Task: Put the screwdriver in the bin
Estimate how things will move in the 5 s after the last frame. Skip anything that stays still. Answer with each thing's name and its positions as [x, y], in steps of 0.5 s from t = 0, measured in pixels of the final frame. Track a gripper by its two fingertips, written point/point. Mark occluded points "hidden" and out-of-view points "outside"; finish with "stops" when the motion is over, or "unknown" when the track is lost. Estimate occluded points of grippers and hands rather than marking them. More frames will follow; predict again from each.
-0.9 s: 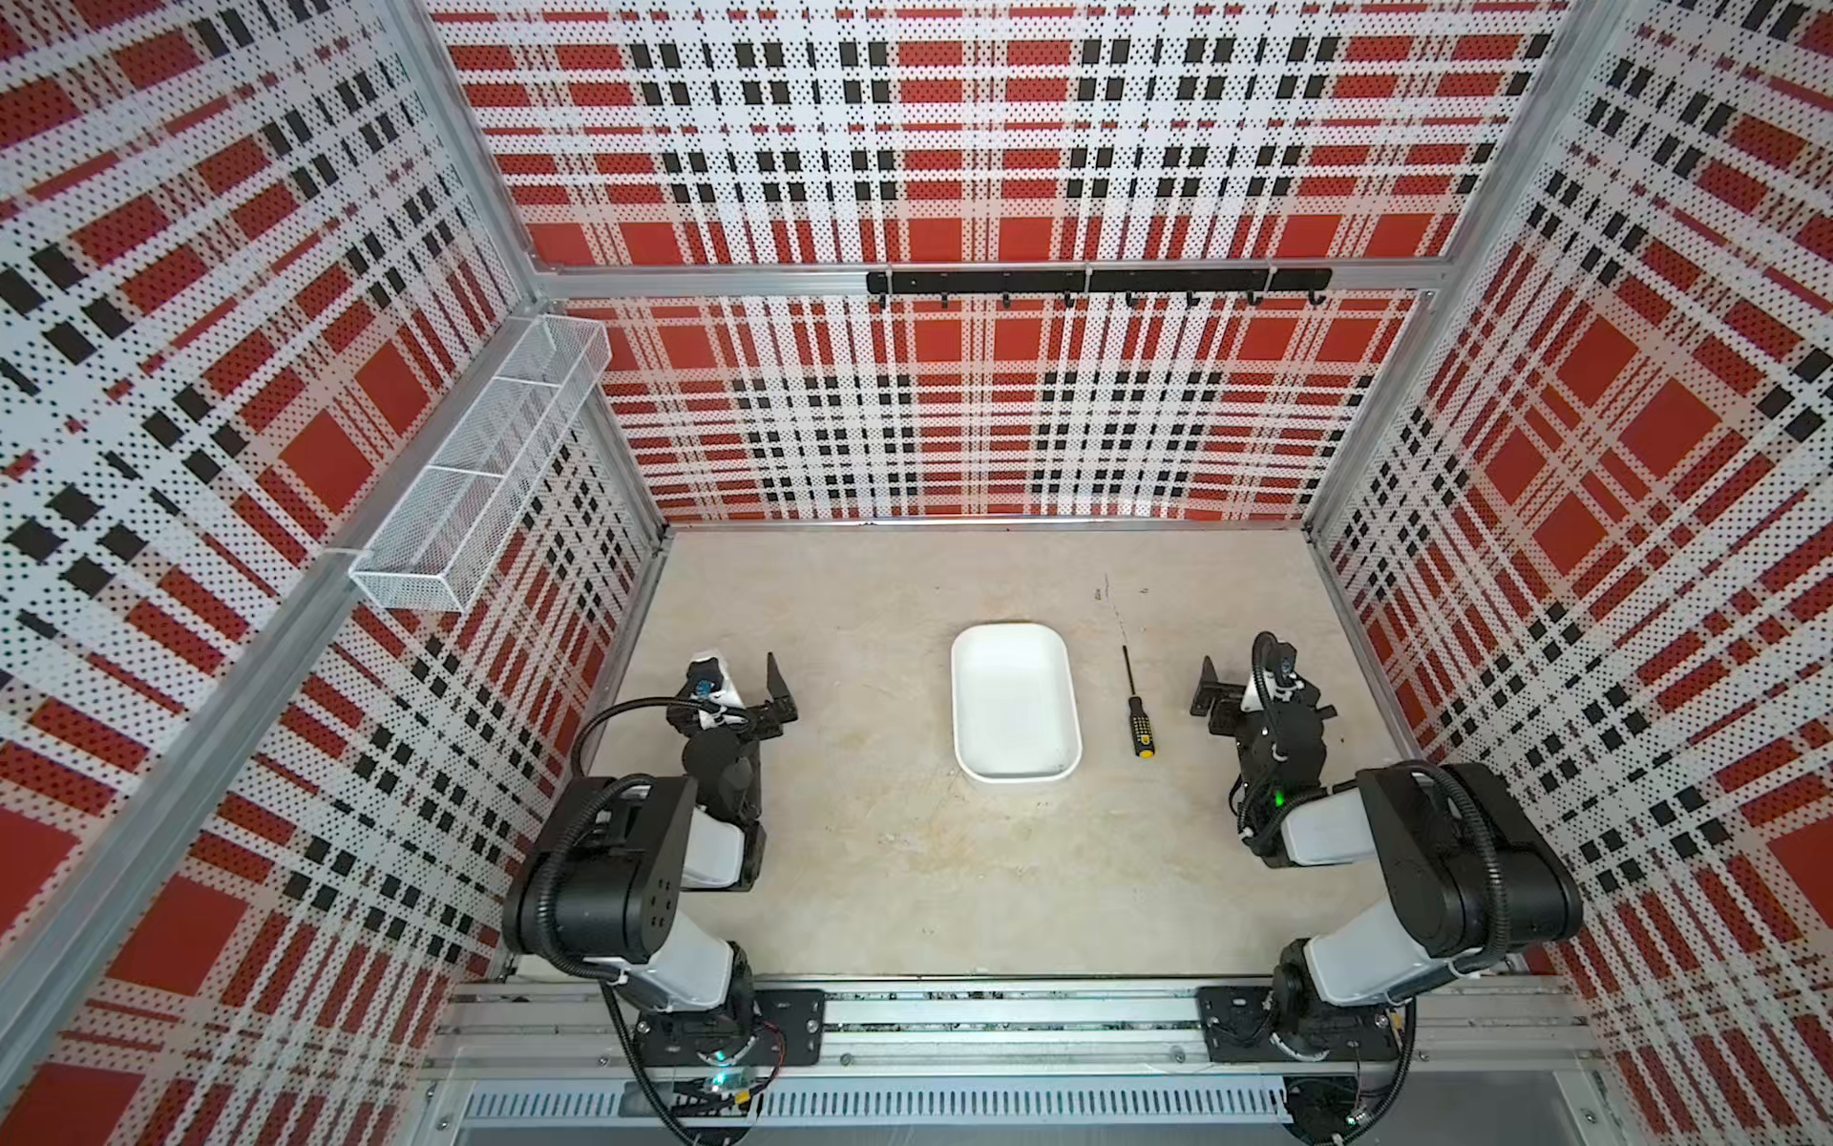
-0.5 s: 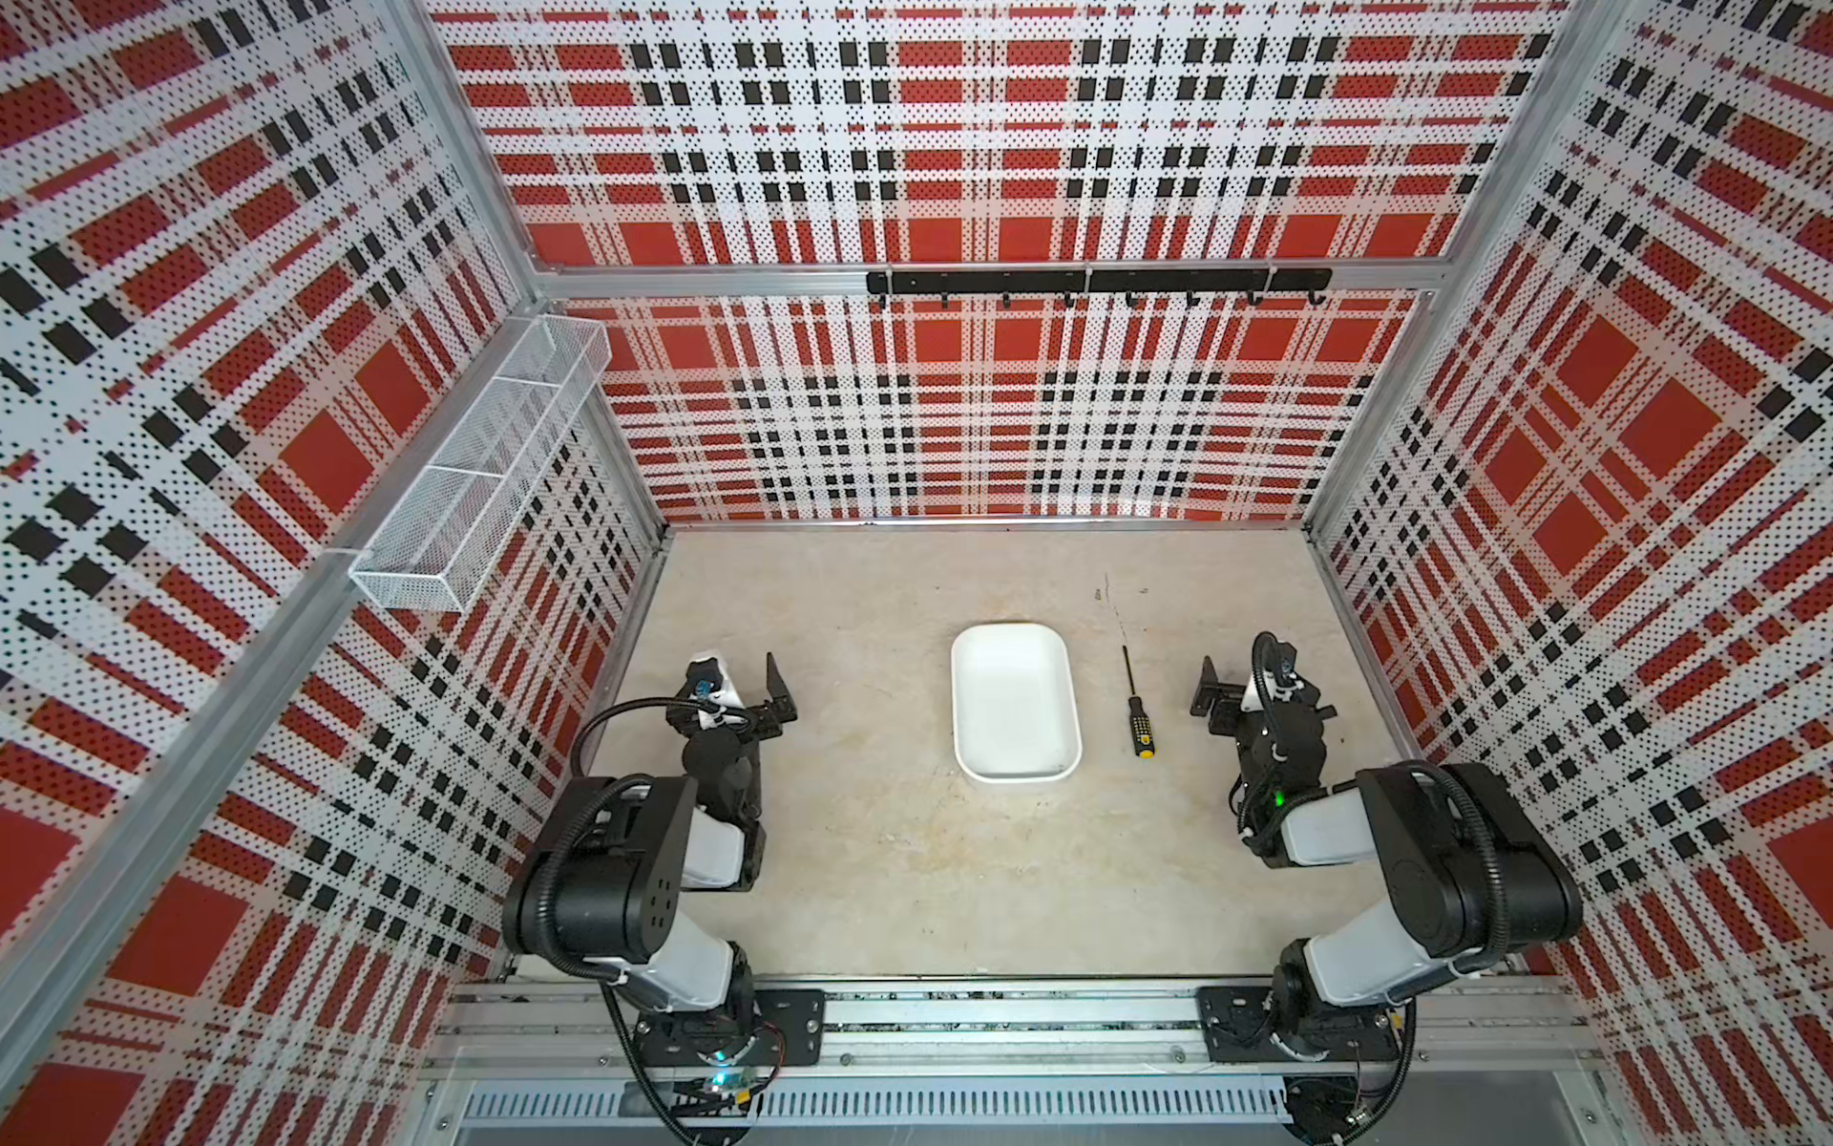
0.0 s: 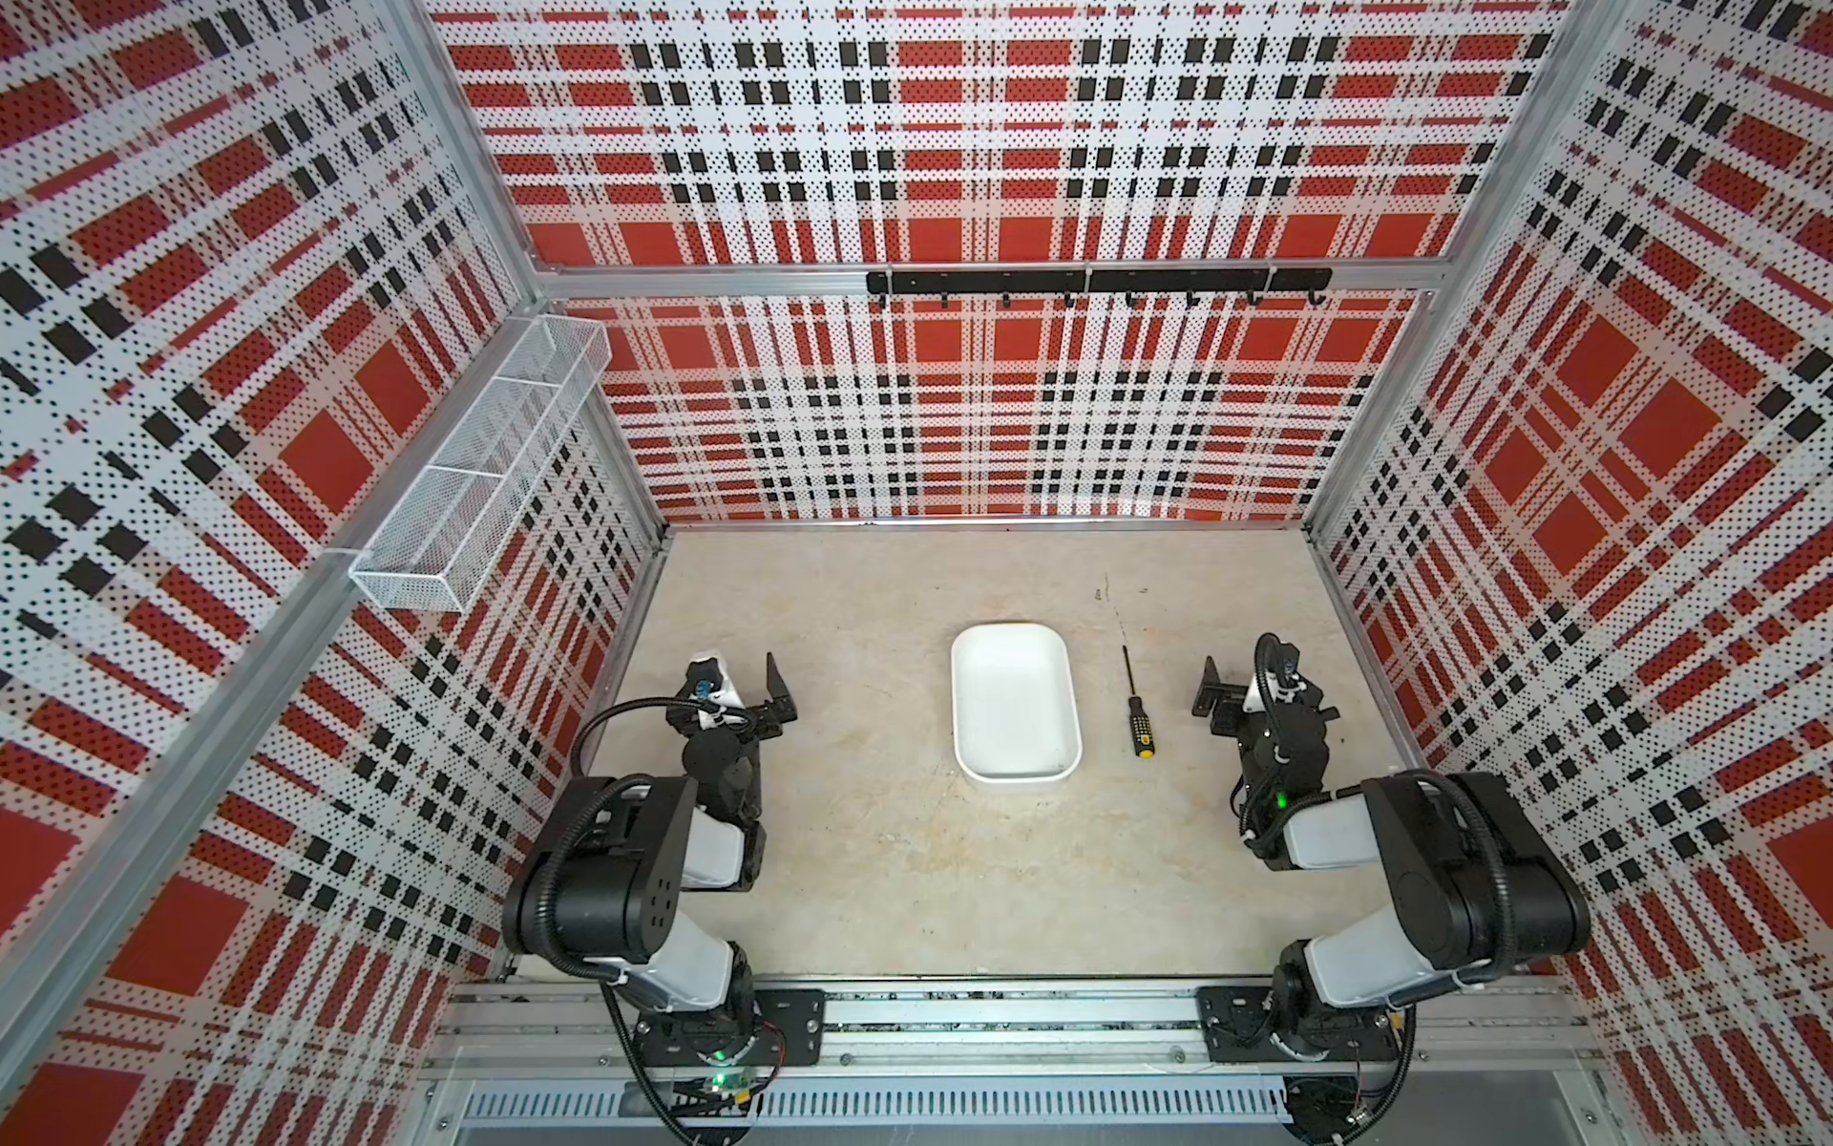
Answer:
black and yellow screwdriver: [1137, 705] [1137, 705] [1137, 705] [1137, 705] [1137, 705] [1137, 705] [1125, 681] [1099, 629] [1054, 659] [1031, 688] [1024, 704]
left gripper: [770, 653]/[716, 653] [789, 600]/[732, 594] [881, 649]/[837, 644] [912, 672]/[880, 658] [924, 683]/[892, 665] stops
right gripper: [1209, 656]/[1263, 656] [1187, 616]/[1244, 608] [1140, 680]/[1168, 663] [1121, 709]/[1144, 692] [1124, 723]/[1149, 709] [1131, 728]/[1151, 720] [1121, 705]/[1138, 698] [1091, 655]/[1109, 646] [1047, 683]/[1064, 674] [1024, 710]/[1043, 704] [1015, 725]/[1035, 719]

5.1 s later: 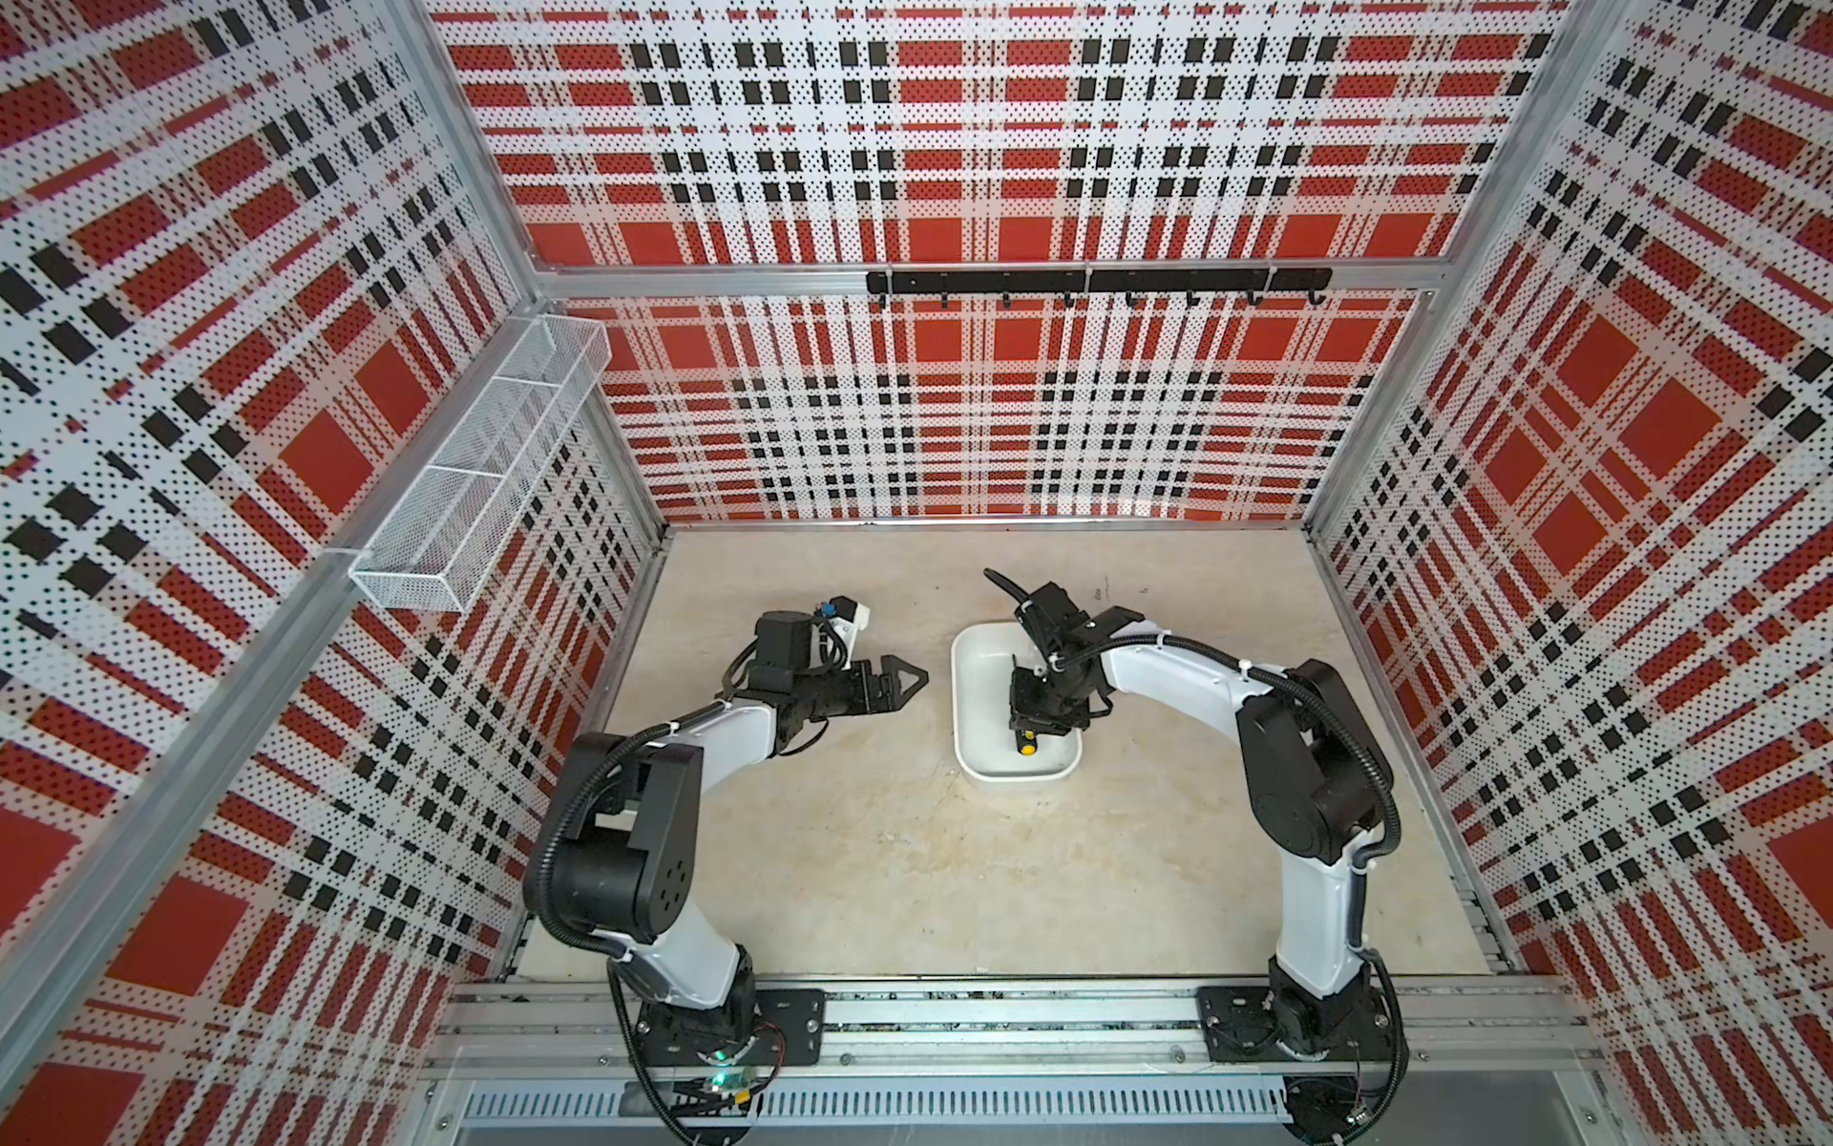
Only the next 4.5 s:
left gripper: [928, 673]/[894, 656] [928, 673]/[894, 656] [928, 676]/[894, 659] [921, 669]/[886, 654] [841, 609]/[794, 612] [791, 614]/[734, 618] [758, 631]/[696, 634] [768, 640]/[708, 643] [776, 650]/[716, 650] [779, 650]/[725, 650]
right gripper: [1014, 728]/[1034, 722] [1008, 731]/[1028, 728] [1008, 731]/[1031, 728] [1003, 712]/[1031, 706] [1056, 668]/[1075, 648] [1131, 663]/[1164, 652] [1193, 665]/[1242, 665] [1211, 667]/[1262, 667] [1206, 656]/[1260, 656] [1194, 659]/[1252, 659]

